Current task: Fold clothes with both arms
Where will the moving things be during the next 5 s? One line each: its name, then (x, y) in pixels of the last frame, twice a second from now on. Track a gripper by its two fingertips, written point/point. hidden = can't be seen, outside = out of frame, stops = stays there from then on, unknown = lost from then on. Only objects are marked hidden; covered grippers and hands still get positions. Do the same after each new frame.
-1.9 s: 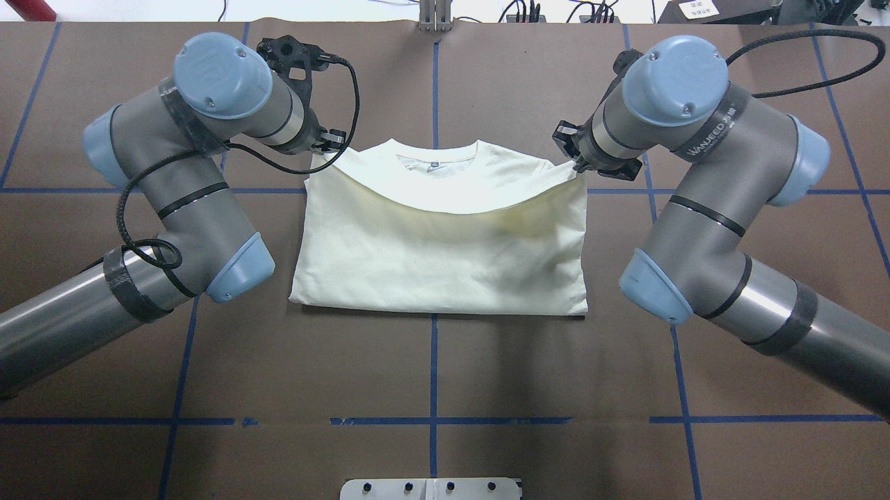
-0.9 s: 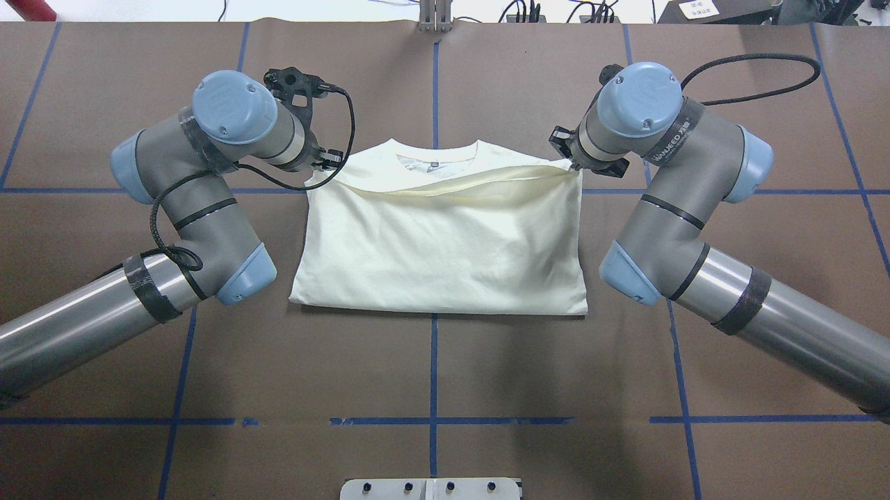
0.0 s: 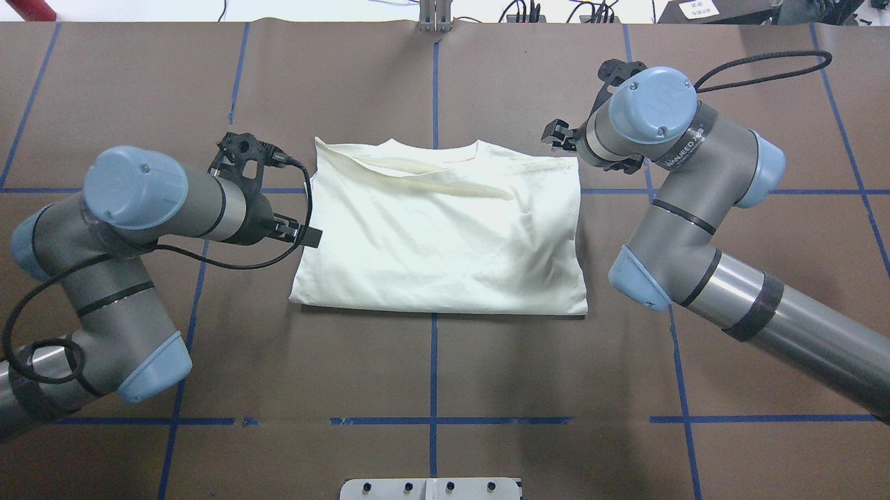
cream T-shirt: (441, 232) (441, 232) (441, 232) (441, 232) (441, 232) (441, 232) (423, 227) (399, 221) (376, 199) (369, 182) (369, 179)
robot's left gripper: (271, 220)/(317, 236) (279, 271)/(306, 278) (283, 278)/(305, 283) (288, 283)/(307, 288) (296, 293)/(313, 297) (305, 301)/(312, 302) (302, 290)/(303, 290) (246, 205)/(248, 205) (254, 116)/(256, 116) (280, 73)/(282, 73) (249, 69)/(274, 80)
robot's right gripper: (557, 148)/(604, 165) (557, 147)/(605, 164) (557, 147)/(605, 165) (559, 148)/(607, 166) (560, 149)/(607, 166) (560, 149)/(608, 166) (560, 149)/(608, 167) (559, 149)/(606, 167) (556, 147)/(604, 165) (553, 145)/(601, 163) (534, 149)/(580, 171)

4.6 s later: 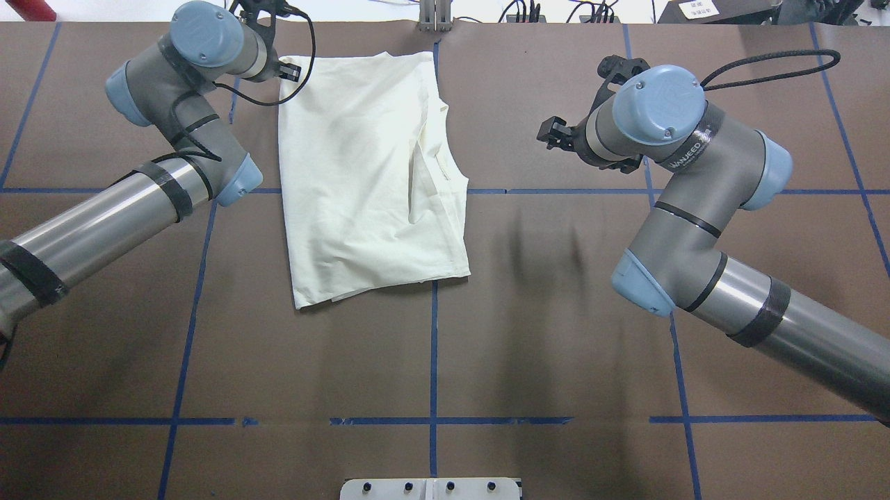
cream T-shirt: (369, 179) (369, 179) (369, 179) (369, 179) (369, 179) (369, 179) (383, 187) (412, 202) (437, 215) stops
robot's left gripper: (277, 71)/(279, 72) (236, 72)/(271, 87) (223, 79)/(263, 98) (221, 81)/(261, 99) (221, 81)/(261, 100) (219, 83)/(259, 101) (222, 85)/(262, 104) (223, 92)/(262, 112) (228, 96)/(267, 115) (258, 131)/(297, 140) (290, 204)/(329, 207)
robot's right gripper: (552, 145)/(600, 164) (521, 151)/(565, 175) (480, 162)/(501, 176) (456, 177)/(477, 191) (450, 191)/(471, 204) (455, 196)/(465, 202) (463, 199)/(464, 200) (505, 225)/(506, 226) (531, 249)/(533, 250) (517, 235)/(556, 258) (524, 235)/(567, 265)

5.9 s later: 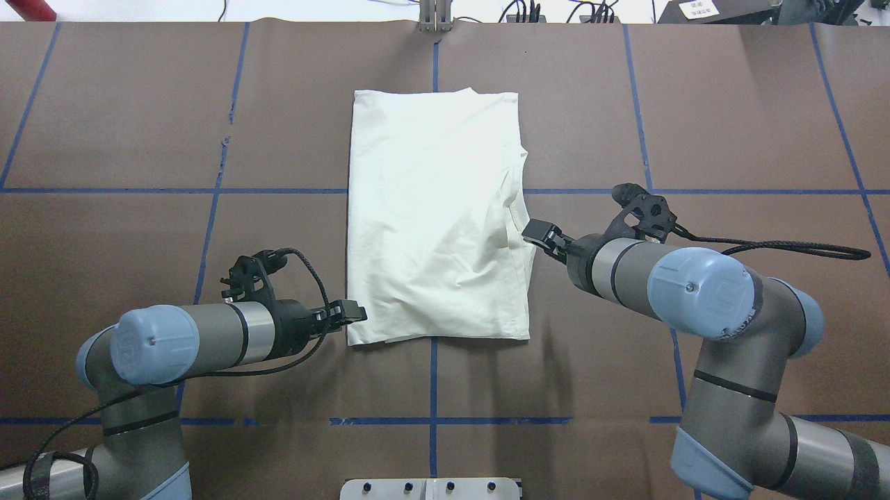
robot's left gripper: (341, 323)/(365, 313) (341, 335)/(366, 326) (345, 344)/(370, 334) (349, 349)/(374, 340) (349, 350)/(373, 341) (358, 343)/(369, 339) (365, 338)/(365, 338) (368, 338)/(369, 337) stops
robot's right gripper: (529, 236)/(571, 266) (530, 236)/(572, 266) (530, 237)/(572, 266) (531, 236)/(573, 266) (530, 237)/(572, 267) (531, 237)/(573, 267) (530, 238)/(571, 267) (509, 259)/(541, 290) (493, 299)/(521, 334) (486, 313)/(511, 350) (476, 310)/(501, 348)

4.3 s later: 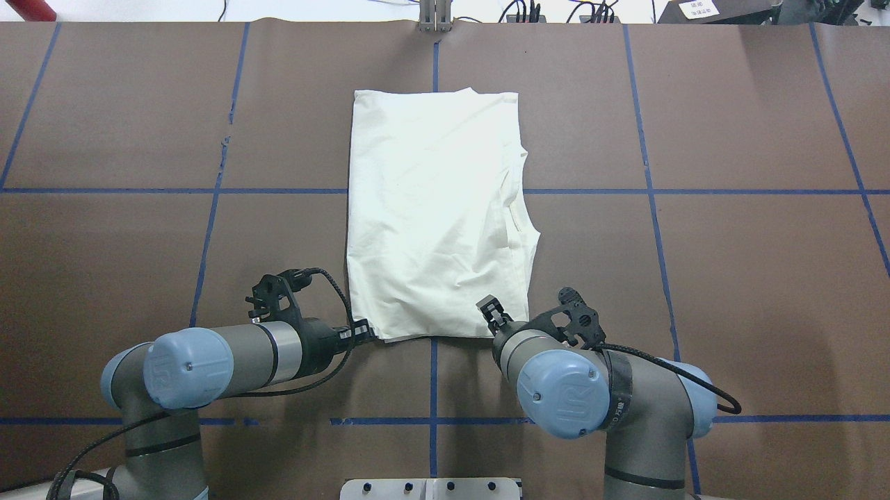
cream T-shirt: (439, 217) (439, 217) (439, 217) (439, 217) (439, 216) (442, 231) (445, 275) (444, 291) (450, 272) (453, 263) (454, 261)
robot's left gripper: (371, 334)/(372, 334) (371, 334)/(372, 334) (371, 334)/(372, 334) (371, 334)/(372, 334) (372, 333)/(373, 333) (374, 335)/(375, 335) (356, 345)/(357, 344) (366, 338)/(367, 338) (374, 249)/(375, 249) (399, 191)/(400, 190) (407, 178)/(408, 178)
robot's right gripper: (490, 312)/(515, 348) (480, 311)/(505, 349) (473, 305)/(497, 341) (478, 306)/(491, 327) (485, 310)/(486, 311) (496, 308)/(496, 309) (517, 350)/(518, 351) (528, 339)/(529, 340) (528, 290)/(529, 291) (526, 248)/(526, 249) (521, 217)/(521, 218)

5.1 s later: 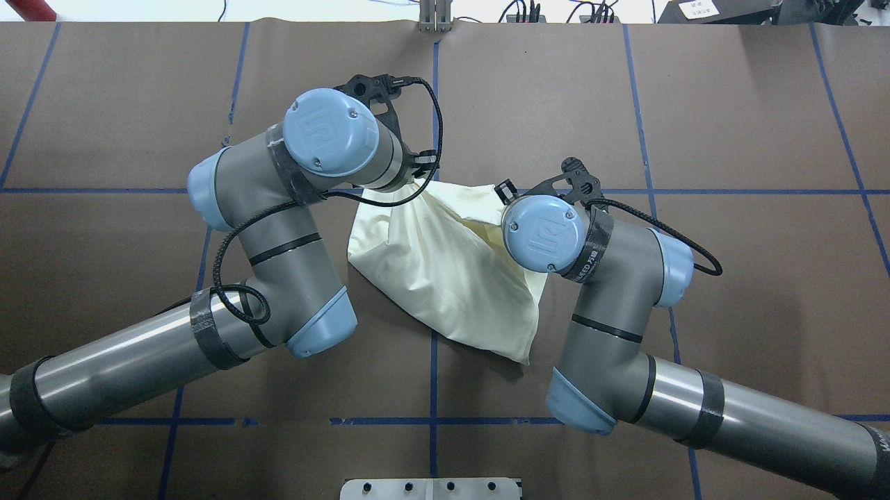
robot's left gripper: (408, 177)/(409, 177) (408, 176)/(409, 176) (405, 177)/(412, 176) (381, 175)/(423, 176) (371, 192)/(411, 207) (379, 196)/(408, 231) (378, 207)/(402, 245) (382, 222)/(404, 259) (391, 240)/(404, 265) (393, 255)/(399, 265) (365, 274)/(365, 275)
robot's right gripper: (521, 216)/(521, 217) (526, 212)/(527, 213) (525, 203)/(535, 215) (518, 170)/(552, 205) (518, 163)/(554, 200) stops

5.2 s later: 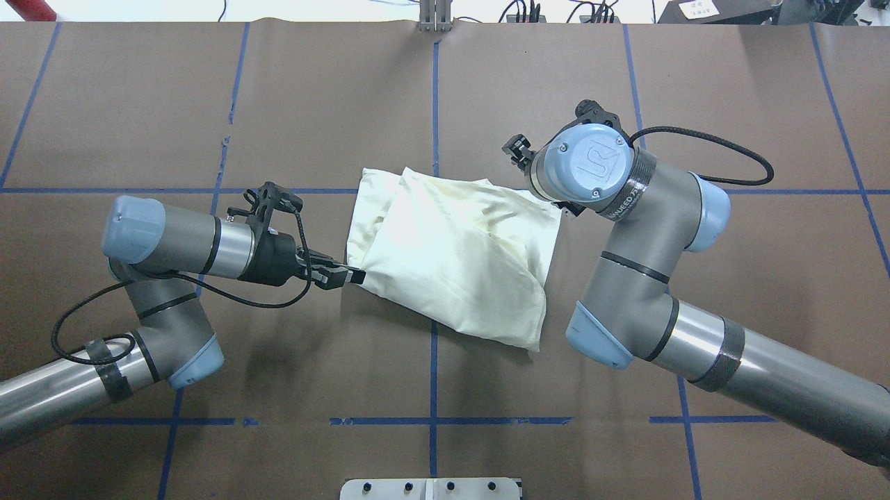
cream T-shirt: (458, 254) (449, 263) (441, 268) (439, 269) stops
robot's left gripper: (364, 278)/(365, 278) (364, 299)/(365, 299) (354, 308)/(354, 308) (344, 309)/(345, 309) (342, 308)/(342, 308) (334, 298)/(344, 300) (319, 277)/(340, 280) (352, 279)/(377, 275) (363, 305)/(392, 301) (352, 311)/(382, 306) (346, 309)/(377, 305)

